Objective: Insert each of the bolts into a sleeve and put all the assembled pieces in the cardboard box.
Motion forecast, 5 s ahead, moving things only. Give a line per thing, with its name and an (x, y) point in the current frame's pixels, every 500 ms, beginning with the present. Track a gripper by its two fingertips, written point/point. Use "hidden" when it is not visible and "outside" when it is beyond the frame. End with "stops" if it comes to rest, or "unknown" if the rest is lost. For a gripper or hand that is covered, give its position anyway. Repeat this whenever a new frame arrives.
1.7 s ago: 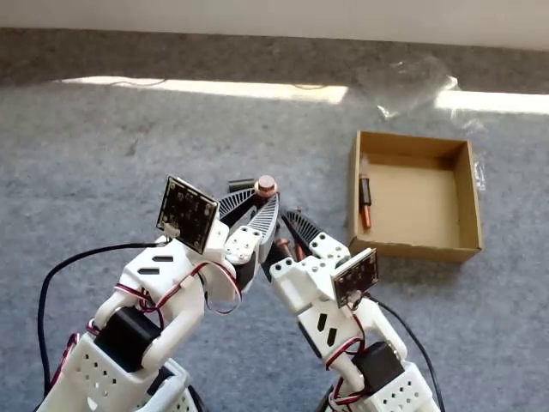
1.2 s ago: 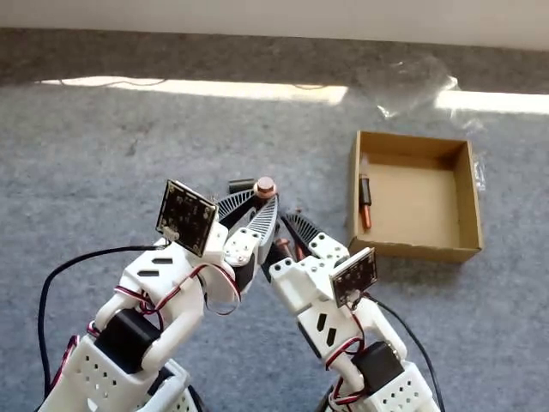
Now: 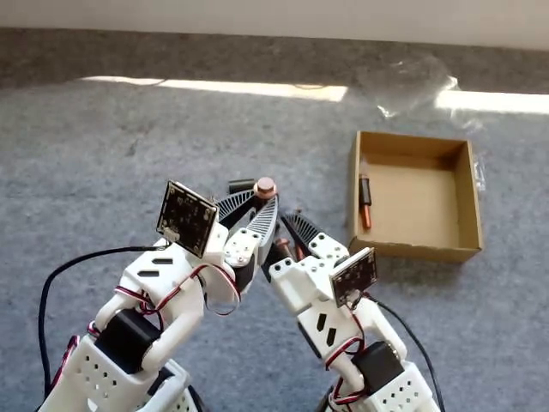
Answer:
copper bolt: (266, 200) (266, 206) (266, 212) (266, 215) (266, 215) (266, 215) (266, 216) (267, 216) (270, 214) (275, 213) (280, 212)
black sleeve: (266, 219) (266, 219) (266, 219) (266, 219) (266, 219) (266, 219) (266, 219) (266, 219) (269, 217) (274, 216) (280, 215)
left gripper: (256, 191)/(276, 196) (256, 191)/(282, 200) (256, 191)/(287, 204) (257, 190)/(291, 205) (258, 185)/(292, 200) (255, 178)/(290, 194) (248, 171)/(285, 188) (226, 167)/(265, 182) (216, 164)/(234, 169) (199, 176)/(210, 179) (179, 191)/(189, 194)
right gripper: (255, 223)/(278, 212) (255, 223)/(278, 212) (255, 223)/(278, 212) (255, 223)/(278, 212) (255, 223)/(278, 212) (255, 223)/(278, 212) (255, 223)/(278, 212) (255, 223)/(278, 212) (258, 214)/(281, 205) (263, 211)/(287, 203) (269, 209)/(292, 202)

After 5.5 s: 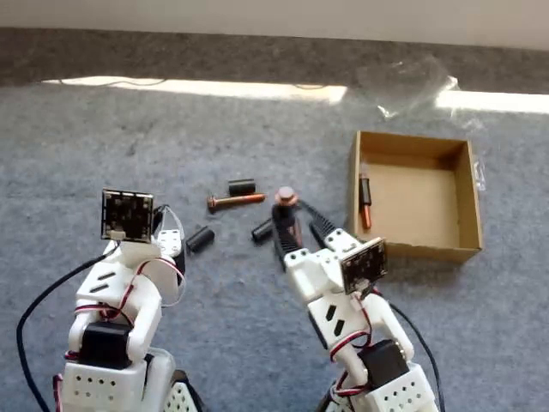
copper bolt: (286, 210) (333, 200) (374, 180) hidden hidden hidden hidden (379, 197) hidden hidden (377, 197)
black sleeve: (285, 214) (332, 203) (374, 182) hidden hidden hidden hidden hidden hidden hidden (377, 187)
left gripper: (160, 207)/(167, 209) (149, 220)/(157, 221) (149, 225)/(157, 226) (149, 226)/(157, 227) (149, 227)/(158, 228) (149, 227)/(158, 228) (149, 227)/(158, 228) (149, 227)/(158, 228) (149, 227)/(158, 228) (149, 227)/(158, 228) (131, 228)/(140, 229)
right gripper: (274, 208)/(298, 202) (322, 198)/(345, 196) (362, 180)/(386, 178) (381, 173)/(402, 173) (383, 183)/(401, 184) (377, 185)/(395, 185) (370, 185)/(390, 185) (365, 181)/(391, 180) (360, 170)/(388, 167) (357, 173)/(387, 167) (313, 204)/(341, 194)

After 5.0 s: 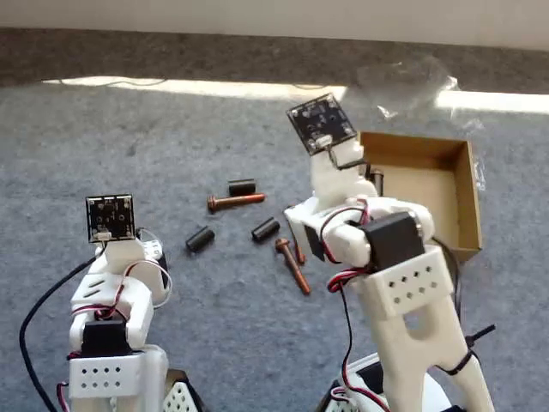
left gripper: (131, 228)/(140, 229) (131, 228)/(139, 229) (131, 228)/(139, 229) (130, 228)/(139, 229) (130, 228)/(139, 229) (124, 230)/(133, 230) (115, 232)/(124, 232) (115, 232)/(124, 232) (114, 232)/(123, 232) stops
right gripper: (313, 204)/(341, 194) (306, 211)/(334, 200) (300, 218)/(326, 207) (296, 217)/(322, 206) (284, 220)/(308, 210) (276, 216)/(298, 207) (272, 222)/(286, 204) (271, 234)/(271, 209) (271, 243)/(264, 218) (271, 243)/(263, 220) (270, 243)/(261, 222)

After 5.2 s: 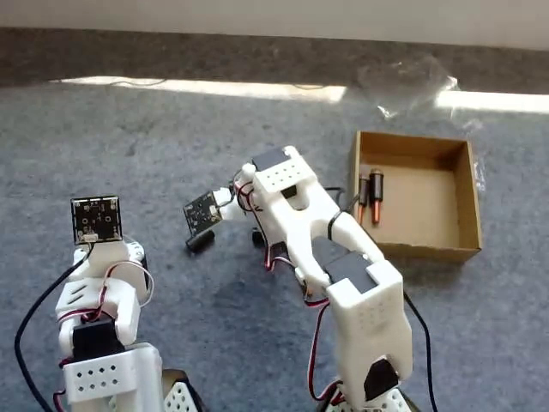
black sleeve: (265, 234) (262, 231) (262, 232) hidden (368, 167) (375, 181) (386, 204) (397, 226) (398, 231) stops
left gripper: (110, 233)/(118, 234) (110, 233)/(118, 234) (110, 233)/(118, 234) (112, 234)/(121, 235) (134, 236)/(142, 237) (158, 237)/(166, 239) (184, 239)/(192, 242) (209, 241)/(218, 245) (232, 238)/(244, 242) (254, 234)/(270, 237) (275, 231)/(297, 233)
right gripper: (270, 243)/(261, 223) (267, 239)/(261, 222) (260, 239)/(267, 223) (269, 225)/(284, 214) (331, 191)/(354, 184) (362, 190)/(388, 186) (372, 211)/(398, 210) (381, 232)/(408, 234) (383, 236)/(410, 239) stops

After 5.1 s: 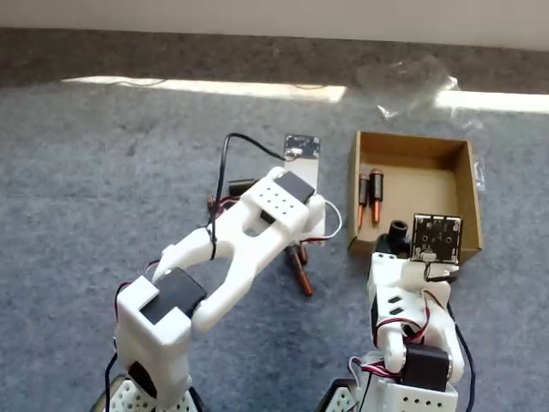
copper bolt: (297, 267) (298, 267) (299, 267) (299, 267) (297, 265) (296, 264) (292, 265) (282, 270) (268, 270) (269, 269) (270, 254)
left gripper: (280, 230)/(302, 232) (279, 240)/(302, 239) (276, 243)/(300, 241) (273, 239)/(296, 237) (279, 244)/(300, 242) (284, 247)/(301, 245) (282, 249)/(296, 247) (273, 252)/(286, 252) (261, 254)/(274, 254) (263, 252)/(276, 253) (265, 238)/(277, 239)

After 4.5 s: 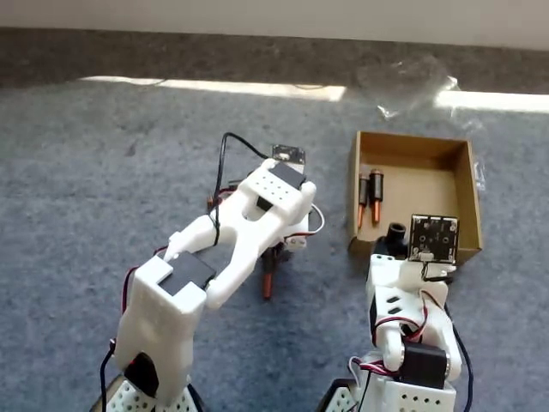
black sleeve: (395, 235) (395, 235) (395, 235) (391, 235) (370, 236) (350, 237) (330, 232) (311, 221) (293, 210) (279, 208) (273, 211)
copper bolt: (269, 269) (270, 254) (266, 245) (255, 245) hidden hidden hidden hidden hidden hidden hidden
left gripper: (263, 252)/(276, 253) (265, 238)/(277, 239) (265, 229)/(277, 233) (255, 228)/(266, 235) (235, 224)/(246, 231) (215, 220)/(225, 228) (198, 216)/(209, 224) (188, 210)/(198, 218) (177, 205)/(188, 212) (175, 195)/(185, 202) (182, 178)/(193, 185)
right gripper: (381, 239)/(407, 242) (381, 239)/(407, 242) (381, 239)/(407, 242) (377, 240)/(403, 242) (357, 241)/(382, 241) (338, 242)/(362, 241) (318, 237)/(343, 235) (299, 224)/(324, 221) (280, 211)/(306, 207) (266, 209)/(292, 206) (261, 213)/(286, 210)

